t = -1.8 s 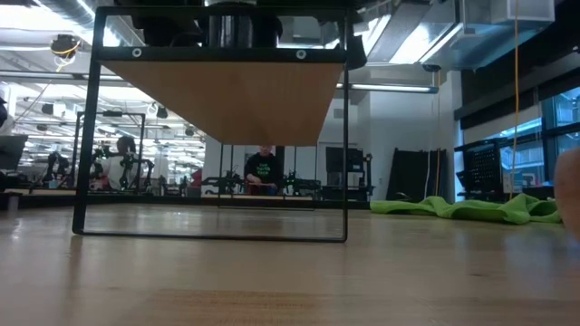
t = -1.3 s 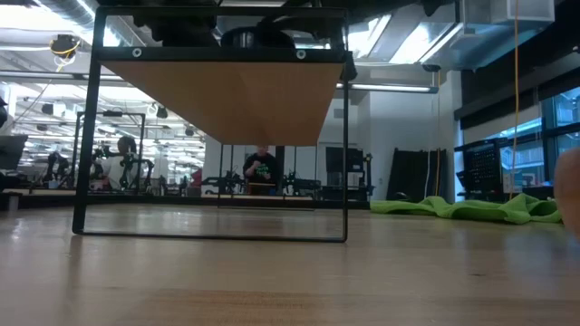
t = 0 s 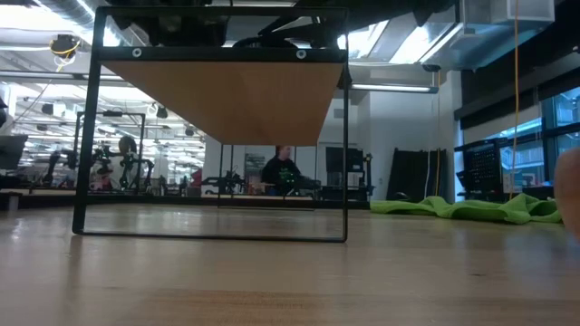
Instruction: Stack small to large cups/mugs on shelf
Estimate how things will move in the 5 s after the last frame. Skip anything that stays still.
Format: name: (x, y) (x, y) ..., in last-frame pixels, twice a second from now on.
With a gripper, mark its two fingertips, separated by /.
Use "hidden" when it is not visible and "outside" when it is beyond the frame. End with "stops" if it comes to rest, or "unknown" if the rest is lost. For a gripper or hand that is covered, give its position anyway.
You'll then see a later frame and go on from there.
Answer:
robot's left gripper: (230, 76)/(231, 69) (220, 69)/(221, 63) (210, 48)/(211, 40) (203, 42)/(204, 34) (203, 50)/(205, 41) (211, 65)/(214, 58) (208, 73)/(210, 67) (208, 74)/(211, 68) outside outside outside
robot's right gripper: (257, 35)/(257, 36) (262, 37)/(262, 38) (267, 50)/(267, 50) (265, 45)/(265, 45) (265, 43)/(265, 44) (264, 42)/(264, 43) (264, 41)/(264, 42) (264, 40)/(264, 41) outside outside outside

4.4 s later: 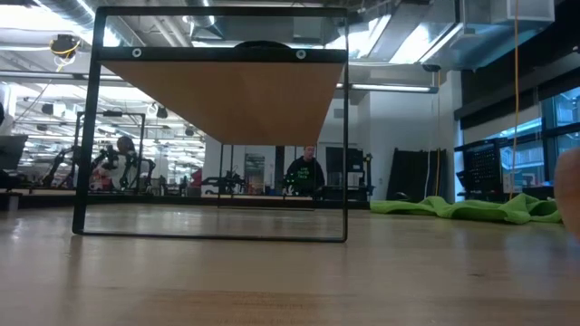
wooden cup with handle: (575, 192) (575, 192) (575, 192) (575, 192) (575, 191) (560, 166) (517, 95) (482, 8) (530, 60) (542, 135) (559, 179)
robot's right gripper: outside outside outside (576, 68)/outside outside outside (514, 132)/(520, 136) outside/(511, 3) (558, 61)/(566, 63) outside outside

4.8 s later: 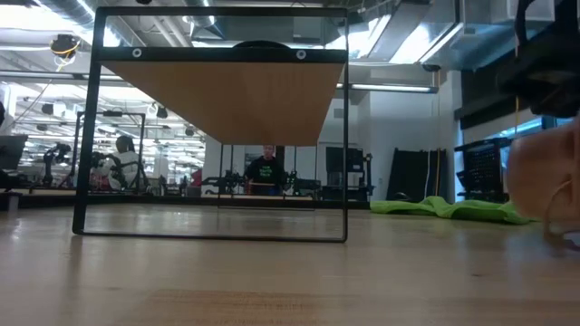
wooden cup with handle: (560, 172) (557, 190) (554, 199) (553, 200) (547, 200) (538, 199) (531, 200) (524, 200) (518, 201) stops
robot's right gripper: outside outside (569, 139)/outside outside outside outside (454, 176)/(454, 176) (428, 156)/(429, 157) (380, 86)/(381, 87) (464, 107)/(470, 117) (506, 148)/(503, 154)

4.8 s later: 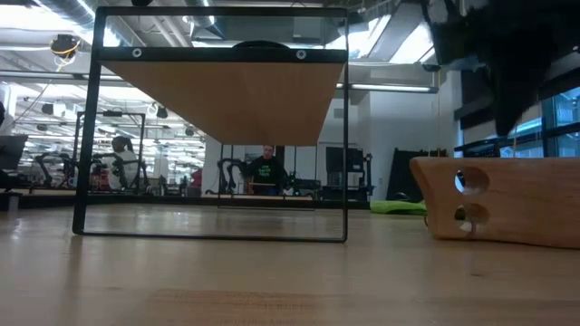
wooden cup with handle: (517, 201) (517, 201) (517, 201) (479, 115) (441, 30) (335, 5) (252, 11) (237, 17) (233, 20) (230, 21) (228, 21)
robot's right gripper: (486, 124)/(485, 133) (510, 162)/(506, 167) (521, 190)/(519, 193) (532, 176)/(532, 177) (482, 40)/(483, 42) (355, 11)/(356, 13) (275, 21)/(278, 24) (271, 39)/(273, 41) (276, 40)/(280, 44) (270, 32)/(277, 39) (267, 27)/(275, 35)

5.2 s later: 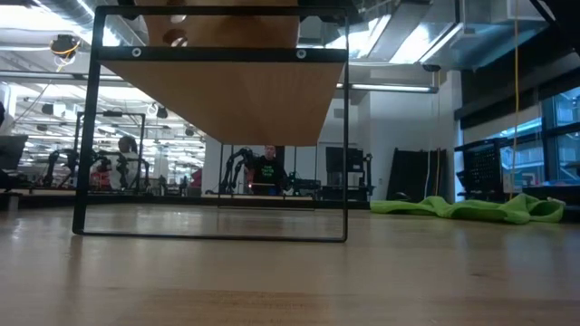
wooden cup with handle: (227, 22) (230, 25) (233, 29) (234, 33) stops
robot's right gripper: (267, 27)/(275, 36) (274, 42)/(282, 50) (274, 43)/(279, 47) (274, 49)/(277, 51) (271, 49)/(277, 53) (267, 48)/(273, 53) (270, 25)/(276, 31) outside outside outside outside

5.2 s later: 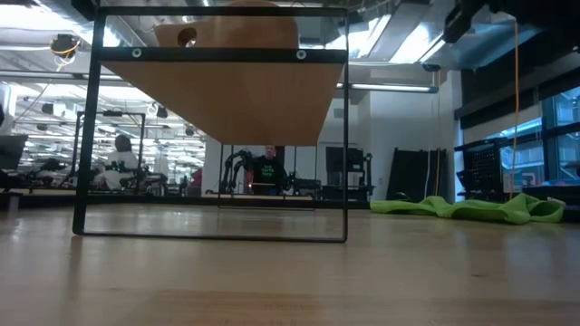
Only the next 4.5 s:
robot's left gripper: outside outside outside outside outside outside outside (130, 2)/outside (132, 4)/outside (134, 11)/(127, 2)
robot's right gripper: outside outside outside outside outside (463, 5)/(457, 14) (442, 67)/(439, 74) (460, 16)/(455, 24) (461, 13)/(456, 22) (467, 12)/(461, 21)

